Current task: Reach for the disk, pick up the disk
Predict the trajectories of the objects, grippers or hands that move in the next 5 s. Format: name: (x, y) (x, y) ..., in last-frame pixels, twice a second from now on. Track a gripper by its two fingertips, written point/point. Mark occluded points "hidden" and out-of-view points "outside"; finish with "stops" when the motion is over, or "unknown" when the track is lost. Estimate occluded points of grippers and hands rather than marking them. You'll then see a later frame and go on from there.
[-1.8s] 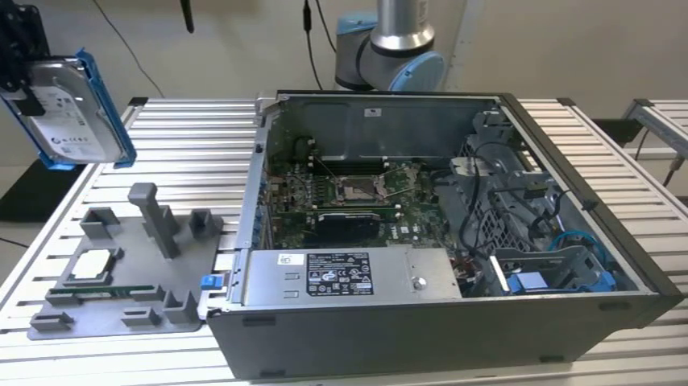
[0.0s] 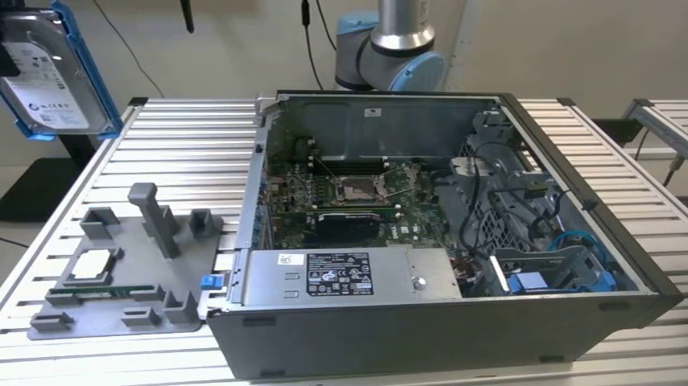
hard disk in blue caddy: (43, 73) (37, 61) (31, 49) (25, 38) (25, 37) (25, 36) (28, 36) (33, 36) (43, 36) (53, 36) (65, 36)
gripper: (20, 69)/(20, 69) (12, 56)/(12, 56) (4, 44)/(4, 44) outside outside outside outside (6, 31)/(6, 31) (15, 31)/(15, 31) (25, 31)/(25, 31) (38, 31)/(38, 31)

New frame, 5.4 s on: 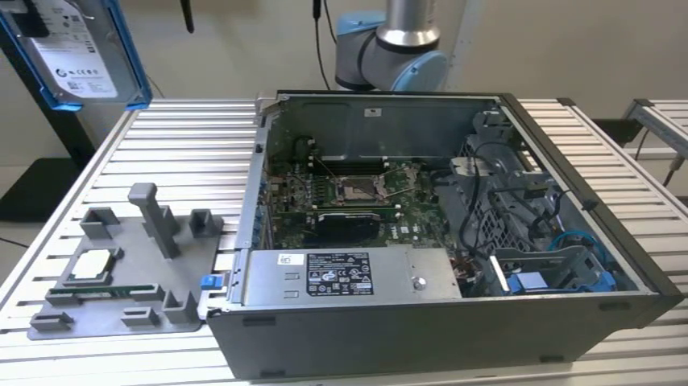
hard disk in blue caddy: (76, 36) (90, 36) (105, 36) (121, 36) (138, 36) (155, 36) (171, 36) (187, 37) (204, 37) (220, 37) (236, 37)
gripper: (49, 31)/(49, 31) (64, 31)/(64, 31) (79, 31)/(79, 31) (95, 31)/(95, 31) (113, 31)/(113, 31) (129, 31)/(129, 31) (146, 31)/(146, 31) (164, 31)/(164, 31) (181, 32)/(181, 32) (199, 32)/(199, 32) (220, 32)/(220, 32)

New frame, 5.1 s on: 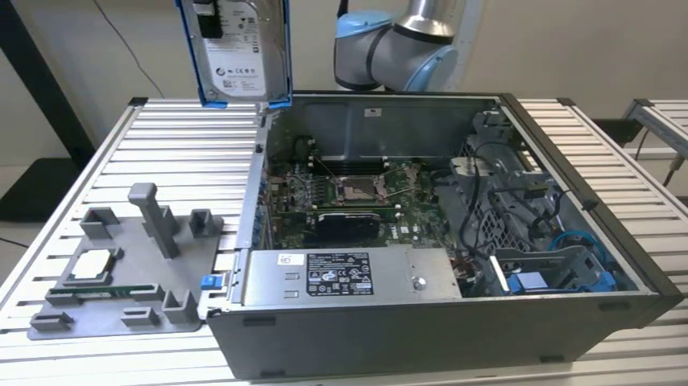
hard disk in blue caddy: (240, 38) (262, 38) (284, 38) (307, 38) (326, 38) (345, 38) (367, 38) (389, 39) (411, 39) (429, 40) (443, 41)
gripper: (224, 32)/(224, 32) (245, 32)/(245, 32) (266, 32)/(266, 32) (286, 32)/(286, 32) (307, 33)/(307, 33) (327, 33)/(327, 33) (348, 33)/(348, 33) (372, 33)/(372, 33) (391, 33)/(391, 33) (414, 34)/(414, 34) (430, 34)/(430, 34)

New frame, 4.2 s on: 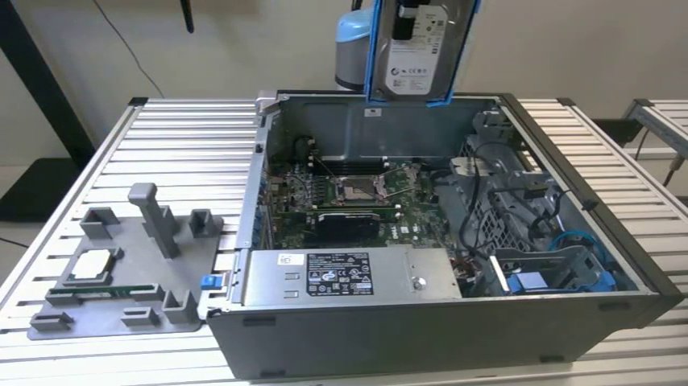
hard disk in blue caddy: (420, 40) (434, 41) (448, 41) (460, 42) (477, 43) (504, 44) (507, 44) (510, 44) (513, 44) stops
gripper: (399, 34)/(399, 34) (421, 34)/(421, 34) (434, 34)/(434, 34) (443, 34)/(443, 34) (459, 35)/(459, 35) (488, 35)/(488, 35) (492, 35)/(492, 35) (492, 35)/(492, 35) (497, 36)/(497, 36) stops

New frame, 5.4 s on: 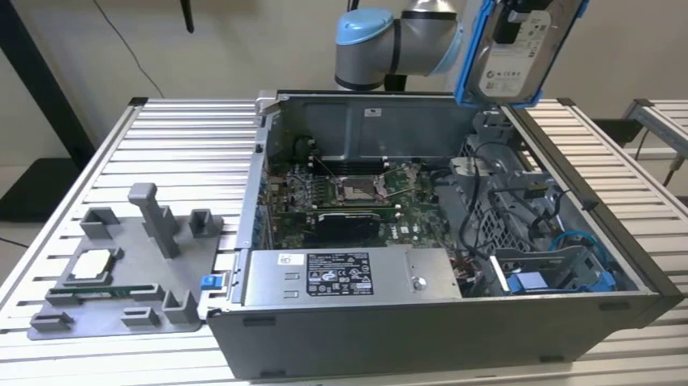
hard disk in blue caddy: (519, 45) (522, 47) (525, 48) (534, 54) (544, 61) (555, 72) (565, 83) (576, 96) (588, 113) (602, 132) (614, 153)
gripper: (501, 37)/(501, 37) (503, 38)/(503, 38) (506, 41)/(506, 41) (512, 47)/(512, 47) (519, 56)/(519, 56) (528, 67)/(528, 67) (538, 78)/(538, 78) (549, 91)/(549, 91) (560, 108)/(560, 108) (571, 128)/(571, 128) (581, 150)/(581, 150)

